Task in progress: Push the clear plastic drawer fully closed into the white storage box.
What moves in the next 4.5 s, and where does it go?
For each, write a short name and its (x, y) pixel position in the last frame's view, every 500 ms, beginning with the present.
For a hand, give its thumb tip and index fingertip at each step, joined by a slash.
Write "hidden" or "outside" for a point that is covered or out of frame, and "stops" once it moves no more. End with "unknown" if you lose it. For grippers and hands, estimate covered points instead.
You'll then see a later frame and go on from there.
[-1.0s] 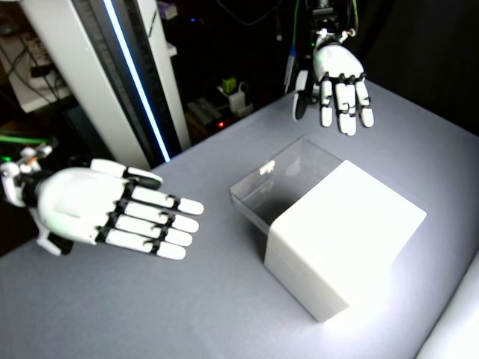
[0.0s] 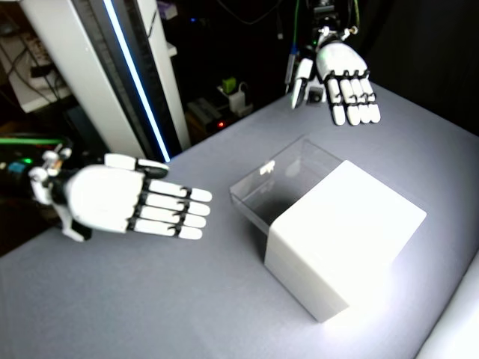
clear plastic drawer: (287, 187) (287, 187) (287, 187) (299, 196) (311, 204) (319, 210) (326, 215) stops
left robot hand: (167, 171)/(210, 197) (195, 159)/(240, 174) (219, 147)/(266, 153) (226, 146)/(275, 152) (233, 147)/(284, 154) (239, 155)/(291, 165) (238, 157)/(289, 169) (202, 150)/(249, 164) (152, 178)/(182, 212) (129, 194)/(141, 236)
right robot hand: (294, 107)/(340, 123) (307, 110)/(349, 116) (323, 109)/(358, 111) (326, 109)/(360, 111) (329, 109)/(361, 110) (329, 109)/(361, 110) (328, 109)/(361, 110) (323, 105)/(361, 105) (315, 99)/(368, 96) (316, 91)/(376, 85)

